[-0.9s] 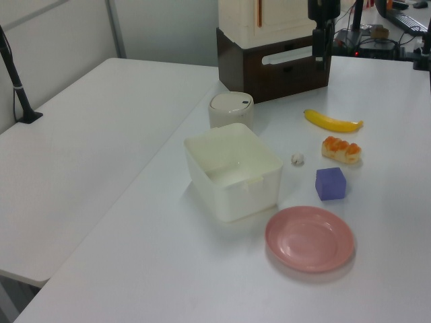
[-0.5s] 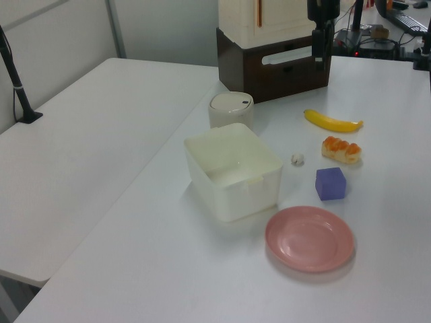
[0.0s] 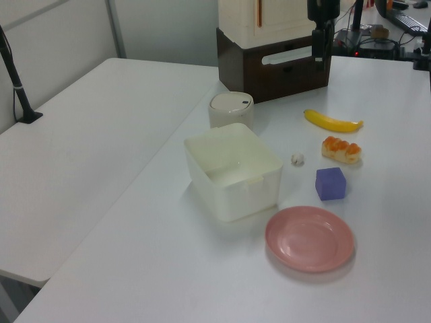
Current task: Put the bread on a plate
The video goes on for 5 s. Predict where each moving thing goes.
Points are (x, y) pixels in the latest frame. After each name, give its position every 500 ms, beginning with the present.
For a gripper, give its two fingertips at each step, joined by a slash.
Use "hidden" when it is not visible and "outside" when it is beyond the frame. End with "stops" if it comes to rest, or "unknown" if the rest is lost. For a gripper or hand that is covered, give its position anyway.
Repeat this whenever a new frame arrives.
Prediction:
orange-topped bread roll: (341, 150) (341, 150) (341, 150) (341, 150) (341, 150) (341, 150) (341, 150) (341, 150) (341, 150) (341, 150) (340, 132)
gripper: (328, 57)/(321, 70) (328, 59)/(321, 72) (328, 60)/(321, 74) (323, 70)/(317, 84) (322, 65)/(316, 79) (322, 67)/(316, 81) (310, 86)/(305, 100) (326, 112)/(323, 128) (340, 127)/(333, 143) (347, 143)/(340, 159) (343, 132)/(340, 138)

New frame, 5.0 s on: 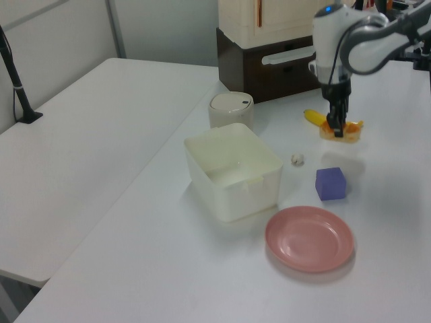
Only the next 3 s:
orange-topped bread roll: (340, 131) (323, 142) (313, 173) (302, 214) (298, 230) stops
gripper: (343, 131)/(340, 137) (321, 126)/(318, 134) (315, 168)/(313, 180) (306, 199)/(301, 218) (307, 184)/(300, 210) (318, 108)/(313, 127) (317, 85)/(311, 101)

